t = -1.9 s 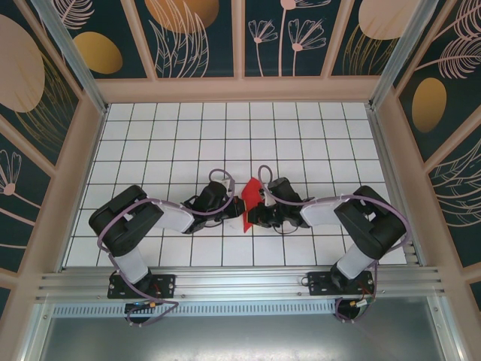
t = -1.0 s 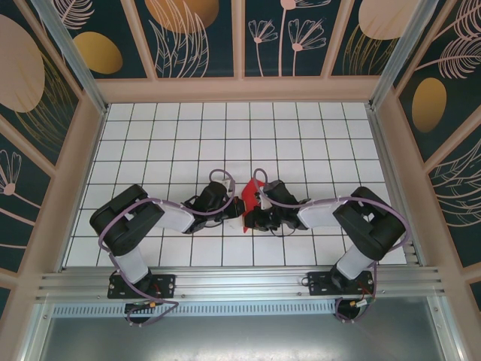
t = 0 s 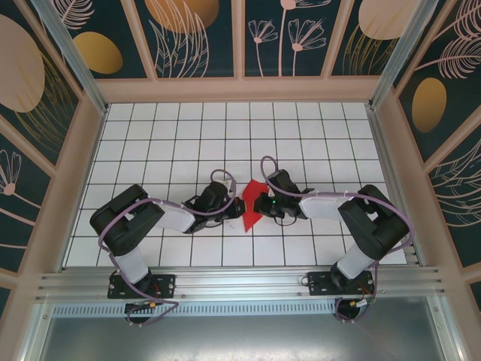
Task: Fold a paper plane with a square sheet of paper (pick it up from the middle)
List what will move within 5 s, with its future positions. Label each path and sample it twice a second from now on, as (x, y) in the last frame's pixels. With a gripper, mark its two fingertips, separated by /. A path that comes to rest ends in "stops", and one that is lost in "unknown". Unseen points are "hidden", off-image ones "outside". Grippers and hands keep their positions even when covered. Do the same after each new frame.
robot's left gripper: (244, 206)/(245, 206) (247, 205)/(249, 205) (243, 200)/(247, 200) (246, 198)/(247, 198) (245, 197)/(245, 197) (246, 198)/(246, 198) (247, 196)/(248, 196) (248, 198)/(249, 198) (248, 200)/(250, 199) (240, 194)/(252, 190) (244, 192)/(256, 189)
robot's right gripper: (256, 208)/(258, 209) (256, 207)/(259, 208) (256, 207)/(258, 208) (255, 205)/(260, 206) (253, 205)/(258, 206) (256, 210)/(265, 210) (249, 218)/(259, 213) (248, 218)/(258, 211) (251, 213)/(255, 210) (256, 212)/(257, 212) (266, 212)/(267, 212)

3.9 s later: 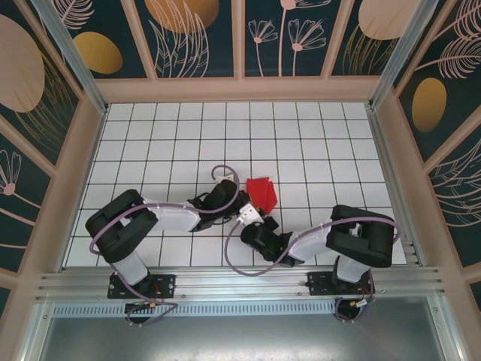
robot's left gripper: (248, 200)/(249, 199) (241, 197)/(253, 194) (243, 191)/(255, 187) (241, 192)/(254, 187) (230, 183)/(242, 179) (226, 191)/(237, 186) (227, 192)/(238, 187) (227, 192)/(238, 188) (224, 198)/(235, 193) (230, 203)/(240, 198) (237, 203)/(247, 196)
robot's right gripper: (250, 213)/(256, 209) (253, 212)/(254, 212) (265, 212)/(266, 212) (258, 213)/(266, 210) (254, 198)/(266, 195) (263, 199)/(279, 201) (264, 207)/(274, 209) (258, 205)/(260, 205) (257, 210)/(258, 210) (263, 209)/(264, 210) (263, 202)/(263, 203)

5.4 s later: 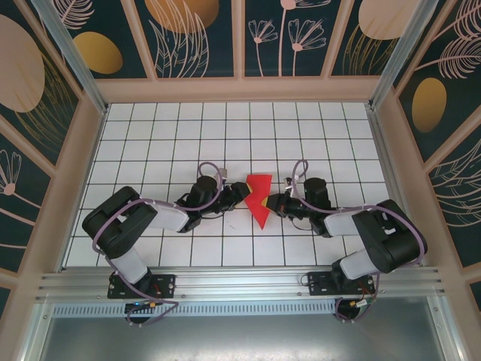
robot's left gripper: (245, 196)/(251, 190) (247, 194)/(248, 193) (241, 198)/(241, 198) (243, 197)/(244, 197) (247, 197)/(249, 197) (249, 200)/(253, 199) (253, 201)/(253, 200) stops
robot's right gripper: (262, 202)/(263, 203) (262, 200)/(263, 201) (265, 198)/(271, 203) (253, 200)/(256, 201) (259, 207)/(262, 207) (262, 208)/(263, 208) (261, 205)/(264, 205) (260, 219)/(262, 219) stops

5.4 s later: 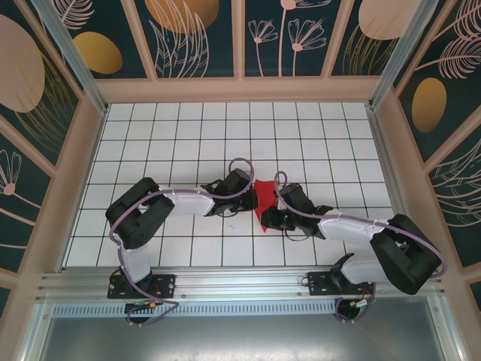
red folded paper: (265, 202) (268, 199) (268, 199) (269, 198) (269, 198) (271, 199) (276, 200) (281, 199) (283, 198) stops
robot's left gripper: (255, 202)/(256, 202) (257, 200)/(258, 200) (258, 199)/(259, 199) (258, 198)/(259, 198) (257, 199)/(260, 198) (250, 188)/(265, 185) (252, 184)/(263, 182) (261, 189)/(270, 187) (265, 185)/(275, 184) (267, 184)/(277, 182) (274, 182)/(282, 182)
robot's right gripper: (261, 220)/(264, 220) (259, 222)/(264, 223) (258, 211)/(268, 208) (255, 215)/(266, 210) (262, 211)/(265, 209) (268, 214)/(268, 213) (277, 207)/(278, 207) (281, 211)/(282, 212) (278, 207)/(278, 207) (285, 205)/(285, 205) (286, 207)/(286, 208)

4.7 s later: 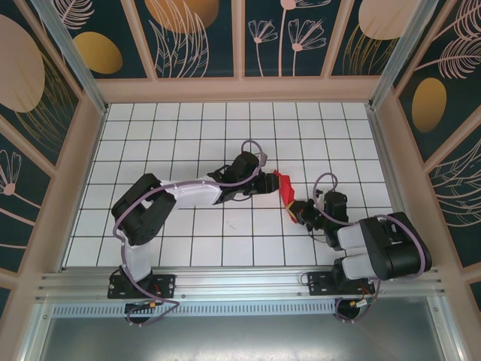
red folded paper: (287, 194) (283, 196) (264, 197) (264, 197) (265, 196) (265, 196) stops
robot's left gripper: (269, 184)/(278, 183) (270, 181)/(280, 180) (252, 177)/(262, 175) (252, 178)/(266, 176) (256, 183)/(269, 182) (261, 181)/(273, 180) (261, 182)/(273, 181) (262, 181)/(275, 180) stops
robot's right gripper: (288, 206)/(288, 206) (283, 201)/(283, 202) (264, 204)/(264, 204) (265, 203)/(265, 204) (266, 203)/(266, 203) (265, 198)/(267, 202) (267, 198)/(274, 202) (266, 196)/(276, 200) (265, 196)/(274, 199) (269, 197)/(273, 198) (270, 197)/(273, 198)

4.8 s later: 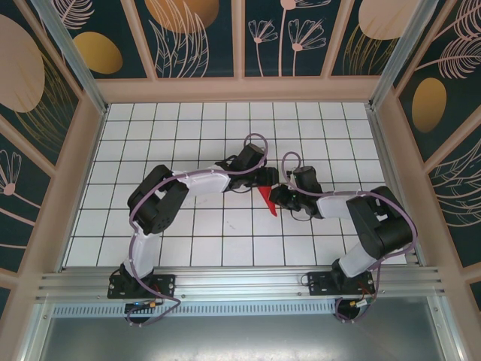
robot's right gripper: (270, 196)/(273, 198) (270, 197)/(273, 198) (269, 196)/(273, 198) (269, 195)/(274, 197) (268, 197)/(269, 197) (267, 199)/(268, 199) (270, 201)/(270, 202) (269, 200)/(270, 201) (268, 205)/(269, 206) stops

